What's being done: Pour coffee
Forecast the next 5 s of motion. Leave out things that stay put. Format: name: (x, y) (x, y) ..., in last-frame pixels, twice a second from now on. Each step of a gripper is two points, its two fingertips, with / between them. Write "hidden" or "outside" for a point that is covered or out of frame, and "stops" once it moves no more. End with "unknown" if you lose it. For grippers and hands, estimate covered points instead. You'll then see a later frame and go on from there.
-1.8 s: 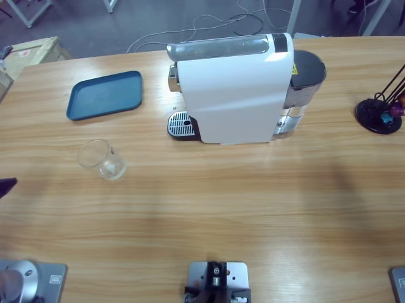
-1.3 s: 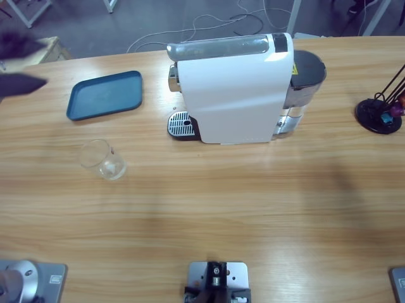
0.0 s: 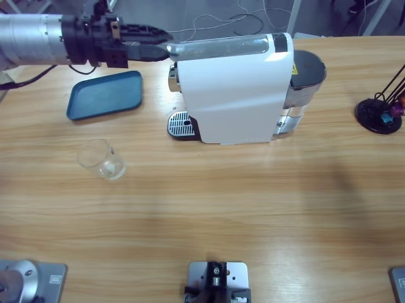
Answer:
silver coffee machine lever lid: (218, 47) (239, 32) (260, 17) (264, 14) stops
left gripper: (173, 38)/(170, 55) (147, 38)/(148, 49) (122, 38)/(125, 44) (97, 48)/(111, 58) (73, 60)/(99, 76) (49, 73)/(87, 94) (50, 75)/(89, 96) (53, 80)/(91, 102) (55, 85)/(92, 108) (54, 89)/(91, 111) (53, 93)/(90, 116)

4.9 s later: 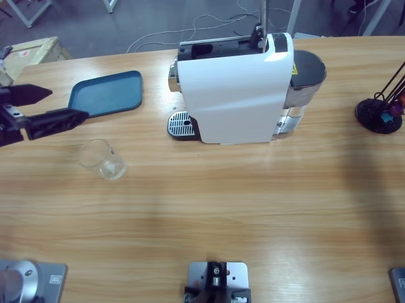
silver coffee machine lever lid: (264, 14) (264, 14) (264, 14) (264, 14) (264, 14) (264, 14) (264, 14) (264, 14) (254, 15) (227, 25) (217, 44)
blue coffee capsule: hidden hidden (271, 15) (186, 17) (195, 36) (193, 44) hidden hidden hidden hidden hidden
left gripper: (53, 92)/(89, 114) (53, 97)/(89, 120) (47, 94)/(84, 120) (49, 94)/(84, 121) (52, 95)/(87, 122) (54, 96)/(88, 124) (54, 96)/(87, 124) (54, 96)/(86, 124) (57, 104)/(88, 134) (58, 108)/(88, 138) (56, 112)/(87, 142)
right gripper: outside outside (270, 9)/(268, 34) (190, 14)/(193, 34) (198, 30)/(199, 54) (197, 33)/(197, 62) outside outside outside outside (185, 37)/(187, 47)

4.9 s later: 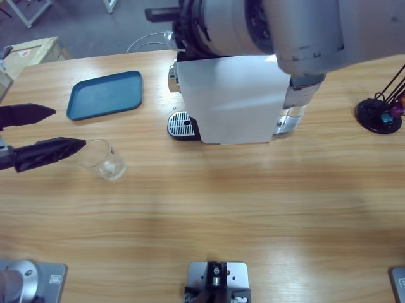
clear glass cup: (102, 160) (102, 160) (102, 160) (101, 158) (107, 147) (131, 124) (163, 113) (173, 112) stops
left gripper: (56, 112)/(87, 142) (40, 117)/(72, 132) (58, 148)/(89, 153) (83, 158)/(113, 163) (97, 135)/(126, 151) (126, 105)/(147, 139) (167, 98)/(176, 126) (176, 97)/(186, 126) (156, 100)/(170, 131) (120, 103)/(143, 131) (107, 99)/(134, 125)
right gripper: (180, 33)/(181, 43) (213, 27)/(216, 37) outside outside (404, 114)/(400, 136) outside outside outside outside outside (275, 24)/(276, 28)

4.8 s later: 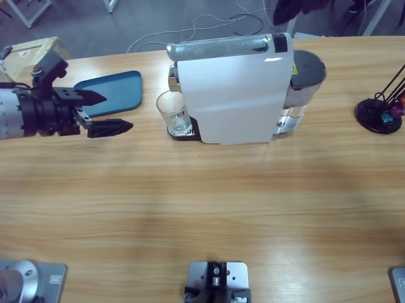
left gripper: (107, 99)/(134, 125) (107, 99)/(134, 125) (107, 99)/(134, 125) (108, 100)/(135, 126) (109, 100)/(135, 127) (104, 95)/(132, 123) (94, 91)/(122, 119) (83, 91)/(111, 119) (83, 98)/(112, 125) (85, 100)/(113, 129) (87, 100)/(115, 131)
right gripper: (275, 21)/(275, 25) (276, 27)/(277, 31) (280, 31)/(281, 35) (283, 32)/(285, 37) outside outside (294, 43)/(293, 47) (360, 83)/(344, 98) (404, 104)/(368, 135) (404, 109)/(369, 140) (404, 110)/(367, 142)

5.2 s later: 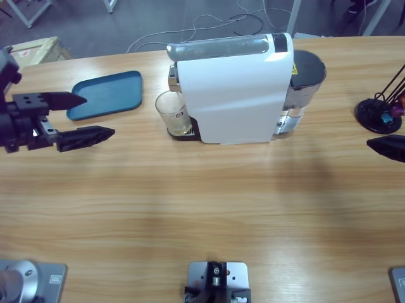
clear glass cup: (173, 113) (173, 113) (173, 113) (173, 113) (173, 113) (173, 113) (173, 112) (173, 110) (158, 104) (121, 91) (99, 84)
left gripper: (87, 100)/(115, 131) (87, 100)/(115, 131) (87, 100)/(115, 131) (99, 98)/(124, 129) (127, 93)/(148, 123) (156, 87)/(171, 118) (170, 86)/(183, 116) (171, 86)/(184, 114) (154, 82)/(169, 104) (110, 73)/(131, 86) (83, 68)/(108, 75)
right gripper: (404, 110)/(366, 143) (404, 110)/(366, 143) (404, 112)/(366, 144) (400, 117)/(361, 150) (389, 124)/(350, 159) (378, 131)/(339, 168) (370, 132)/(331, 169) stops

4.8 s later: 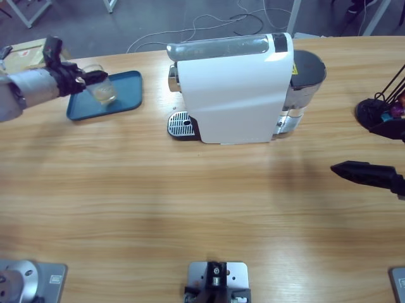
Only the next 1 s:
left gripper: (84, 68)/(108, 74) (82, 69)/(109, 75) (57, 96)/(85, 106)
right gripper: (369, 131)/(330, 168) (369, 133)/(331, 170) (389, 127)/(348, 163)

